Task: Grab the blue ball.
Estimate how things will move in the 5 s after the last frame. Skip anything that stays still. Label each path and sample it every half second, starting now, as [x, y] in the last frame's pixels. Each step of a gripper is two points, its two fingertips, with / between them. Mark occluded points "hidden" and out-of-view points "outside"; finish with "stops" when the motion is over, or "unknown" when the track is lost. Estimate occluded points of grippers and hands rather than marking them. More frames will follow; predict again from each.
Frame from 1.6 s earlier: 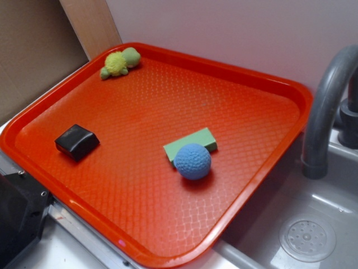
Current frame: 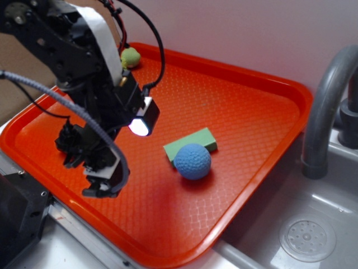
blue ball: [192, 161] [192, 161] [200, 159] [214, 155] [210, 151] [211, 148] [232, 150] [248, 151] [249, 149] [255, 145] [245, 140]
green rectangular block: [190, 147] [190, 147] [191, 147] [190, 148] [181, 150] [170, 153] [148, 154] [131, 156] stops
black robot gripper: [117, 180]/[147, 124] [121, 182]/[150, 126] [151, 190]/[182, 133] [188, 190]/[220, 136] [189, 180]/[207, 138] [177, 164]/[183, 135] [112, 128]/[113, 109] [70, 103]/[70, 88] [142, 131]/[149, 99] [228, 167]/[241, 120] [233, 169]/[248, 123]

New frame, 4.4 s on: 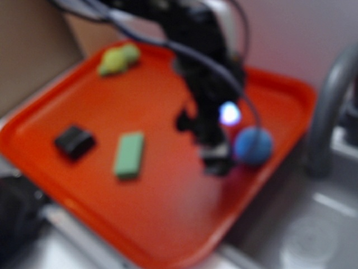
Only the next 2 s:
blue ball: [253, 146] [253, 141] [215, 137] [126, 81] [58, 35]
black robot gripper: [220, 165]/[233, 119] [241, 170]/[256, 124] [201, 165]/[215, 121] [123, 108]/[126, 72] [70, 56]/[60, 29]

